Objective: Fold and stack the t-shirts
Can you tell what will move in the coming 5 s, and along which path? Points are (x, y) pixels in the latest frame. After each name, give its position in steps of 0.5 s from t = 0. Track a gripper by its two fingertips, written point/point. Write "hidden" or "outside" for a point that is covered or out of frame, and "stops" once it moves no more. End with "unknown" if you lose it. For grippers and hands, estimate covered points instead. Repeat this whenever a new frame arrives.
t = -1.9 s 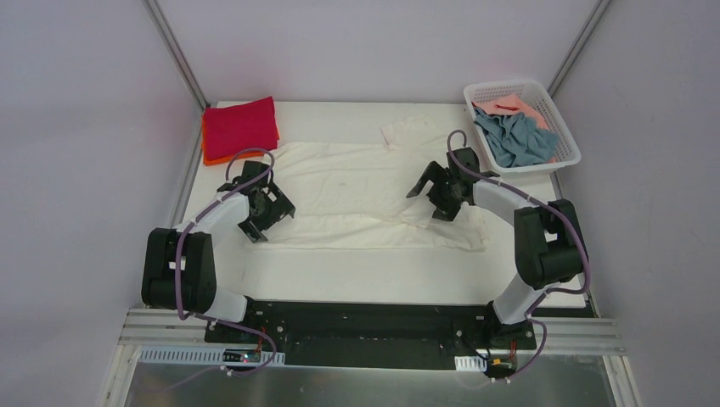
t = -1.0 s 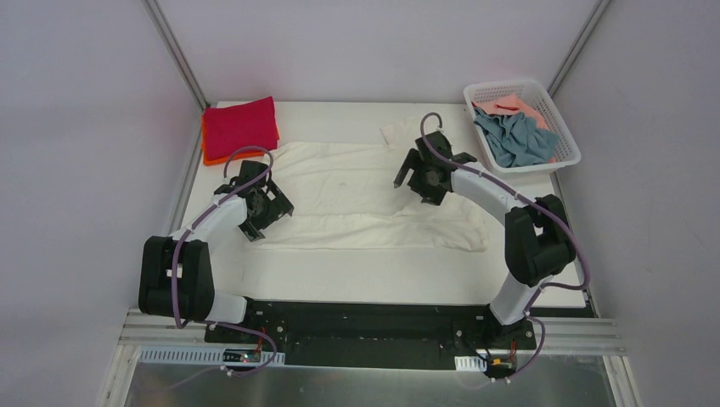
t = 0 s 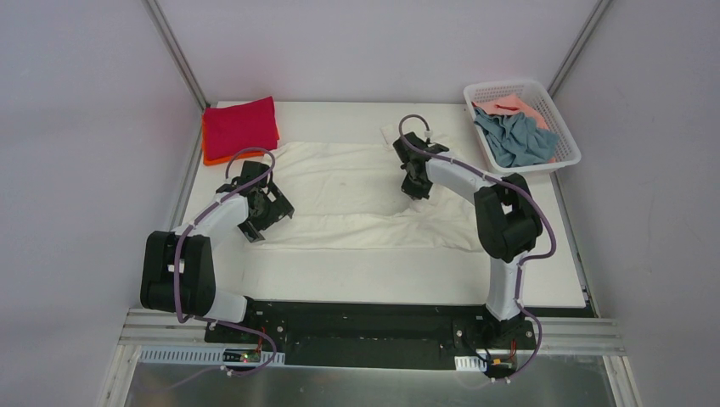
white t-shirt: (371, 192) (371, 192) (371, 192) (371, 192) (373, 202) (375, 213) stops
robot's left gripper: (264, 236)/(289, 216) (264, 236)/(289, 217) (264, 236)/(289, 217) (264, 236)/(290, 217) (261, 238)/(286, 219) (261, 250)/(286, 229) (257, 260)/(281, 236) (259, 236)/(284, 214) stops
robot's right gripper: (415, 197)/(415, 197) (404, 176)/(405, 176) (382, 173)/(411, 182) (424, 207)/(451, 223) (448, 221)/(471, 244) (460, 245)/(481, 271) (457, 234)/(480, 259) (397, 198)/(419, 206) (400, 209)/(410, 211) (406, 212)/(407, 212) (400, 206)/(401, 206)

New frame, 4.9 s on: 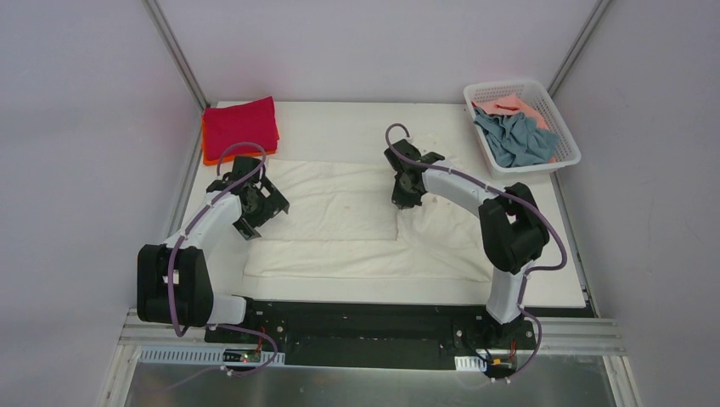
white t-shirt: (374, 217) (374, 217) (374, 217) (374, 217) (374, 217) (374, 217) (374, 217) (374, 217) (372, 223) (371, 233) (370, 239)
robot's left gripper: (260, 233)/(285, 211) (260, 225)/(285, 205) (262, 179)/(289, 161) (255, 166)/(280, 153) (260, 170)/(281, 158) (267, 167)/(277, 162) (275, 165)/(276, 165) (274, 168)/(275, 167) (283, 178)/(284, 178) (272, 198)/(273, 198) (261, 199)/(262, 199)
robot's right gripper: (401, 206)/(402, 206) (387, 207)/(396, 208) (401, 143)/(427, 156) (407, 126)/(432, 133) (411, 133)/(434, 138) (401, 142)/(414, 142) (410, 141)/(410, 141) (415, 138)/(416, 138) (425, 160)/(425, 161) (437, 192)/(438, 192) (439, 209)/(439, 209)

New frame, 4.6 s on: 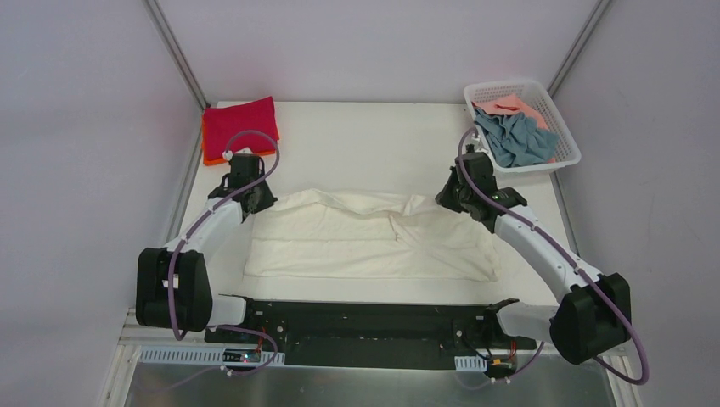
white t-shirt: (371, 236) (370, 239) (370, 239) (370, 239) (370, 239) (370, 229) (366, 212) (363, 209) (361, 205) (362, 203) (371, 196)
robot's left gripper: (269, 201)/(270, 201) (261, 203)/(262, 202) (247, 221)/(266, 207) (252, 205)/(278, 183) (277, 225)/(304, 209) (269, 244)/(296, 227) (310, 268)/(340, 257) (351, 262)/(382, 259) (312, 244)/(344, 238) (324, 263)/(356, 261) (364, 262)/(394, 257)
robot's right gripper: (439, 198)/(439, 198) (439, 215)/(439, 215) (436, 243)/(445, 247) (423, 237)/(453, 251) (413, 232)/(441, 248) (420, 211)/(445, 231) (387, 135)/(408, 151) (372, 112)/(397, 113) (378, 121)/(406, 128) (364, 182)/(391, 191) (367, 158)/(393, 169)

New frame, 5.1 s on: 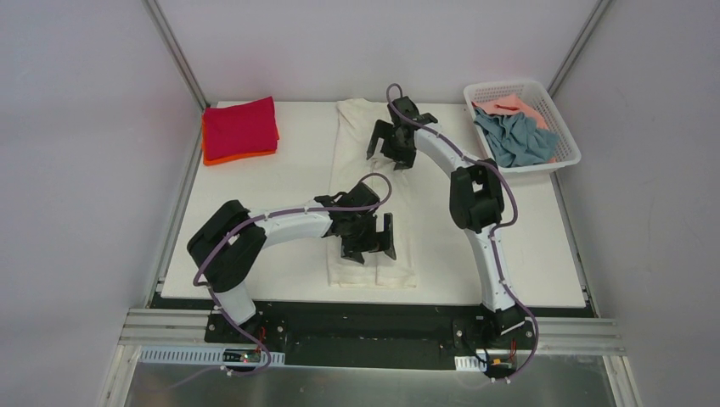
white t-shirt: (372, 195) (372, 195) (372, 195) (372, 197) (372, 201) (372, 201) (372, 186) (372, 172) stops
robot's left gripper: (366, 260)/(396, 256) (333, 254)/(364, 252) (316, 275)/(339, 272) (332, 280)/(336, 279) (332, 289)/(333, 288) (341, 269)/(341, 269) (343, 210)/(344, 210) (340, 180)/(340, 180) (339, 173)/(339, 173) (325, 180)/(345, 170) (312, 190)/(338, 177)
robot's right gripper: (369, 158)/(395, 168) (407, 171)/(437, 182) (406, 256)/(433, 269) (410, 277)/(421, 284) (410, 291)/(410, 291) (410, 280)/(410, 280) (408, 214)/(408, 214) (410, 183)/(410, 183) (408, 176)/(408, 176) (404, 171)/(414, 180) (392, 173)/(415, 188)

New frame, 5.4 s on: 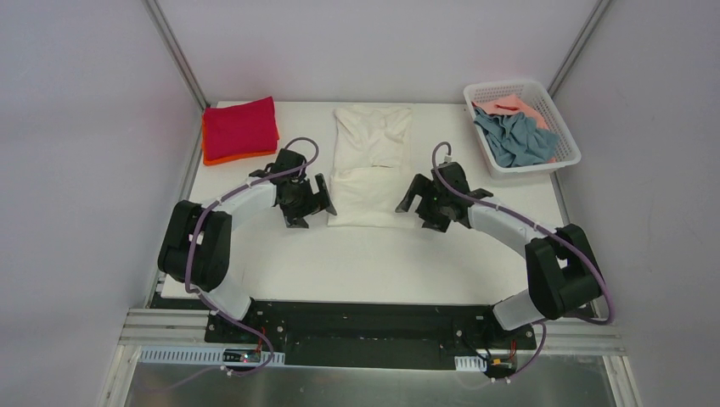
white t-shirt: (372, 168) (372, 168) (372, 168) (370, 186) (373, 221) (373, 222) (372, 220) (372, 216) (374, 211) stops
robot's left gripper: (310, 224)/(336, 212) (325, 225)/(334, 221) (334, 222)/(334, 222) (325, 241)/(325, 241) (314, 248)/(314, 248) (311, 231)/(312, 230) (317, 192)/(317, 191) (327, 173)/(328, 173) (333, 170)/(333, 169) (339, 168)/(340, 168) (324, 170)/(351, 161)
robot's right gripper: (397, 209)/(422, 224) (403, 222)/(420, 235) (406, 223)/(411, 227) (407, 243)/(407, 243) (413, 283)/(413, 284) (418, 256)/(418, 256) (421, 217)/(421, 217) (423, 200)/(423, 200) (421, 192)/(421, 192) (423, 185)/(423, 185) (426, 171)/(440, 195)

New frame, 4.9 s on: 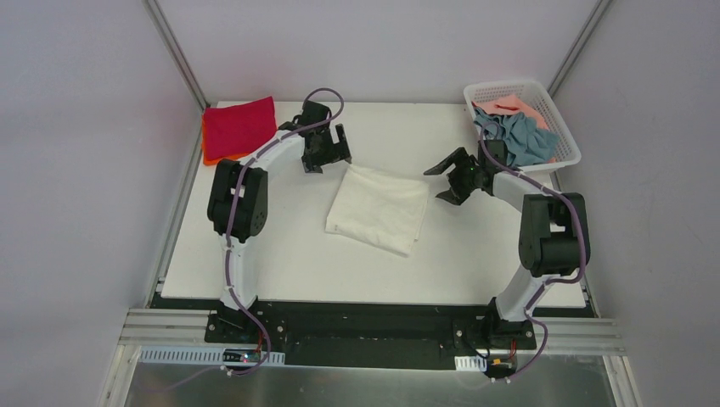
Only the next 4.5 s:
white t-shirt: (378, 209) (378, 209) (378, 207) (383, 210) (384, 210) (386, 209) (388, 207) (386, 201) (337, 157) (285, 126)
robot's left gripper: (324, 170)/(351, 161) (347, 170)/(374, 163) (354, 175)/(379, 168) (345, 182)/(371, 174) (326, 171)/(355, 163) (326, 201)/(353, 194) (352, 210)/(363, 208) (354, 191)/(355, 191) (304, 132)/(305, 132) (264, 100)/(265, 101)
robot's right gripper: (425, 173)/(437, 194) (409, 168)/(426, 190) (402, 170)/(419, 191) (408, 164)/(426, 184) (439, 159)/(461, 179) (464, 193)/(483, 217) (467, 196)/(486, 220) (469, 197)/(490, 221) (473, 198)/(494, 222) (476, 197)/(496, 220)

